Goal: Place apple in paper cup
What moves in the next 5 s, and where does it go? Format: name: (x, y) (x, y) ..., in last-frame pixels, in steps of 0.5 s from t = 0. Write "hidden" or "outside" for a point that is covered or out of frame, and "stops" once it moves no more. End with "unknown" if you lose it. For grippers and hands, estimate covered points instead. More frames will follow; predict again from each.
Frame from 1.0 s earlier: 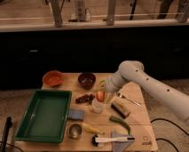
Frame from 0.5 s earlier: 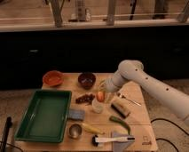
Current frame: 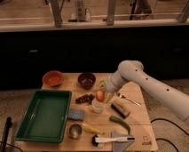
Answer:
red apple: (100, 96) (99, 101) (99, 103) stops

